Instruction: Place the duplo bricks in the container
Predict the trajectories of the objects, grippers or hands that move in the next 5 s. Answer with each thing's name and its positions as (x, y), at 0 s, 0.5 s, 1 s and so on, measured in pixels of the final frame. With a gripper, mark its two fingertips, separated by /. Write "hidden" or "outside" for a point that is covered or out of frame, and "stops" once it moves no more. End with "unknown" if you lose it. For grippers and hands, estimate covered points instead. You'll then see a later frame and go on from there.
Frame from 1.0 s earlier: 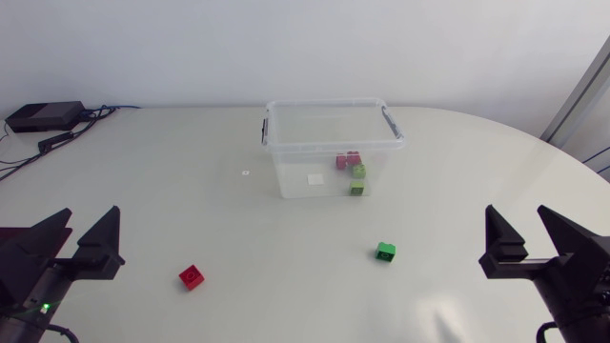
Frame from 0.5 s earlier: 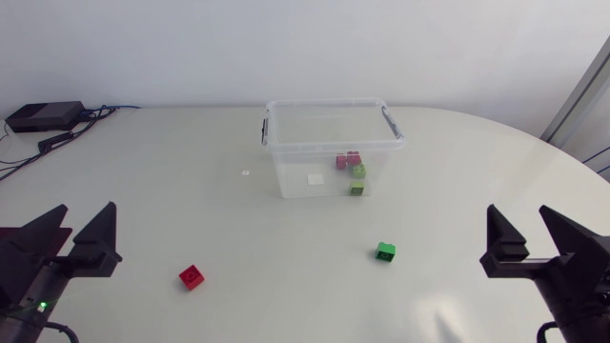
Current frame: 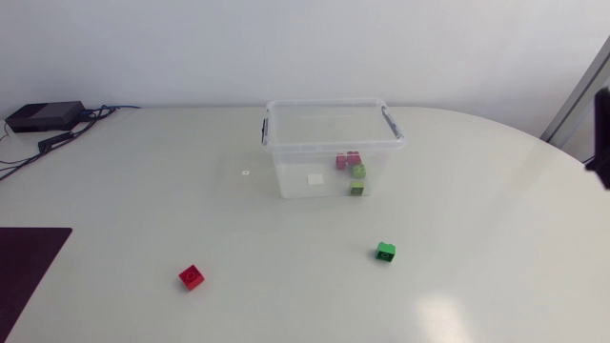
red duplo brick: (192, 277) (192, 277) (192, 277) (192, 277) (192, 277) (192, 277) (192, 277) (192, 277) (192, 278) (193, 279) (197, 258)
green duplo brick: (385, 252) (385, 252) (385, 252) (385, 252) (385, 252) (385, 252) (385, 252) (385, 252) (385, 252) (385, 252) (393, 230)
robot's left gripper: outside (22, 120)/(73, 117) (97, 208)/(128, 242) (117, 249)/(122, 299) (127, 188)/(130, 230) (157, 208)/(162, 245) (176, 240)/(182, 275) (177, 257)/(188, 289) (180, 268)/(192, 296) (188, 274)/(197, 296) (188, 284)/(193, 296)
robot's right gripper: (587, 93)/outside (524, 130)/(590, 125) (477, 220)/(525, 204) (451, 266)/(485, 245) (455, 212)/(484, 194) (429, 218)/(448, 195) (414, 250)/(429, 224) (394, 269)/(405, 236) (389, 267)/(399, 233) (380, 271)/(388, 240) (386, 263)/(388, 254)

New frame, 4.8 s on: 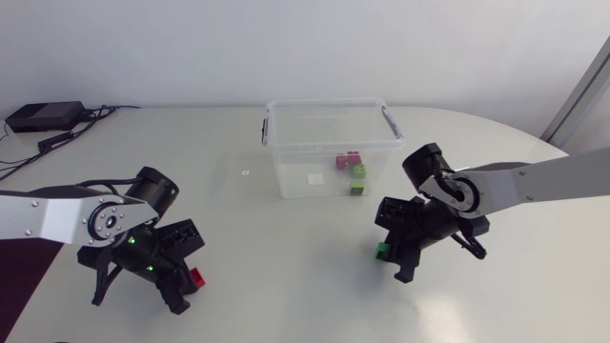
red duplo brick: (193, 279) (203, 225) (212, 171) (230, 109) (252, 57) (268, 39) (299, 111) (326, 172) stops
green duplo brick: (385, 252) (405, 198) (426, 145) (435, 91) (429, 46) (396, 31) (348, 119) (289, 181) stops
robot's left gripper: (190, 283)/(196, 296) (179, 261)/(185, 273) (199, 180)/(206, 190) (227, 118)/(236, 125) (255, 64)/(266, 69) (266, 55)/(277, 57) (292, 115)/(305, 119) outside (191, 24)/(234, 33) (127, 72)/(178, 86) (90, 116)/(146, 131)
robot's right gripper: (382, 264)/(386, 250) (404, 242)/(407, 234) (423, 163)/(428, 155) (430, 98)/(438, 91) (422, 55)/(432, 50) (384, 44)/(393, 40) (338, 117)/(356, 109) outside (425, 65)/(472, 51) (443, 124)/(494, 109) (482, 140)/(545, 126)

